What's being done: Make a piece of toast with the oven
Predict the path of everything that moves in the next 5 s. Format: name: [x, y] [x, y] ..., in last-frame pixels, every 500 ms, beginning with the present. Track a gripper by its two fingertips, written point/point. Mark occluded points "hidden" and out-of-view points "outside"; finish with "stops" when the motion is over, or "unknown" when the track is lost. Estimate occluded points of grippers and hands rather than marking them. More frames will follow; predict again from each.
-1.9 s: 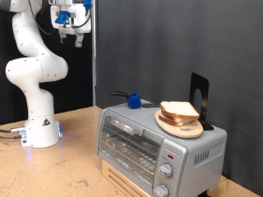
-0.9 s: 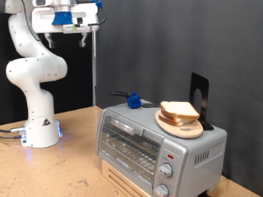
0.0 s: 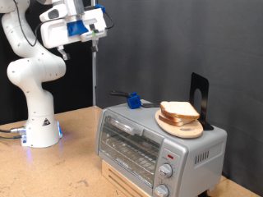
glass oven door with grey handle: [128, 147] [128, 147] [128, 147] [128, 147] [128, 147] [128, 147] [128, 147] [125, 149] [118, 156] [111, 166] [105, 179]
gripper: [70, 59]/[93, 52] [86, 59]/[107, 49] [89, 66]/[111, 56] [91, 79]/[114, 70] [90, 82]/[111, 72] [89, 105]/[111, 95] [92, 121]/[114, 112] [87, 127]/[109, 119] [65, 138]/[91, 131] [50, 151]/[77, 145] [40, 170]/[68, 167]

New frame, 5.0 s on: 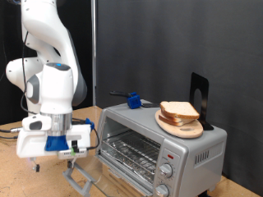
glass oven door with grey handle: [105, 179] [102, 185] stops
gripper: [40, 170]/[68, 167] [46, 188]/[75, 185] [55, 195]/[83, 190] [56, 176]/[82, 166] [59, 163]/[81, 146] [54, 137]/[74, 117] [47, 120]/[67, 99] [68, 102]/[81, 81] [80, 89]/[87, 76] [100, 78]/[96, 65] [121, 62]/[113, 56]

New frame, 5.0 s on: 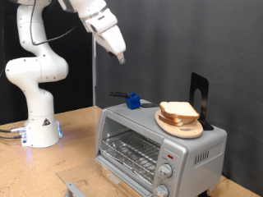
gripper: [121, 62]/[113, 56] [124, 49]/[117, 43] [127, 60]/[120, 57] [129, 74]/[121, 71] [130, 86]/[123, 82] [131, 96]/[125, 90] [132, 99]/[126, 92] [133, 101]/[126, 94] [134, 104]/[127, 96] stops

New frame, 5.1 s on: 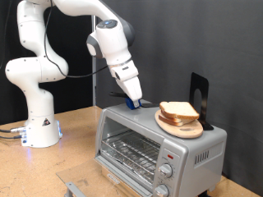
spatula with blue grip block: [136, 101] [136, 100] [136, 97] [136, 85] [132, 79] [115, 80] [96, 85] [96, 92] [99, 97] [107, 96] [119, 96]
gripper: [136, 105]/[129, 97] [134, 104]/[131, 100] [135, 101]/[132, 96] [133, 86]/[130, 82] [129, 82]/[129, 77] [107, 86]/[110, 81] [87, 90]/[91, 84] [87, 97]/[91, 91] [90, 101]/[95, 95] [98, 99]/[103, 93] [110, 99]/[115, 93]

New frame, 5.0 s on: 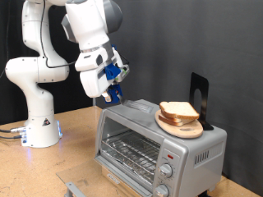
spatula with blue grip block: [119, 96] [124, 98] [126, 100] [126, 100] [125, 101] [126, 99] [127, 98] [128, 97] [130, 97] [132, 97] [137, 98]
gripper: [110, 99]/[115, 93] [116, 103]/[121, 97] [119, 102]/[123, 96] [120, 102]/[124, 96] [118, 105]/[123, 98] [119, 104]/[123, 97] [119, 102]/[123, 96] [120, 100]/[124, 94] [121, 99]/[124, 92] [123, 100]/[127, 94] [129, 101]/[133, 95]

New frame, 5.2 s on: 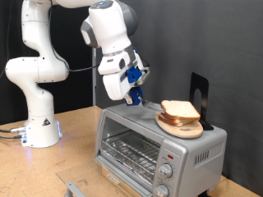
spatula with blue grip block: [139, 98] [148, 101] [155, 105] [156, 103] [157, 101] [149, 95] [134, 88] [112, 82] [84, 86] [75, 94] [72, 100]
slice of white bread: [180, 110] [187, 113] [189, 116] [189, 110] [190, 105] [180, 98] [164, 91] [142, 82] [114, 87] [98, 141] [88, 193]
gripper: [131, 101]/[136, 95] [140, 104]/[145, 98] [146, 108]/[151, 102] [159, 109]/[163, 103] [156, 108]/[160, 102] [138, 98]/[141, 91] [126, 93]/[129, 86] [105, 87]/[107, 80] [75, 91]/[80, 84] [64, 94]/[69, 86] [63, 106]/[68, 99]

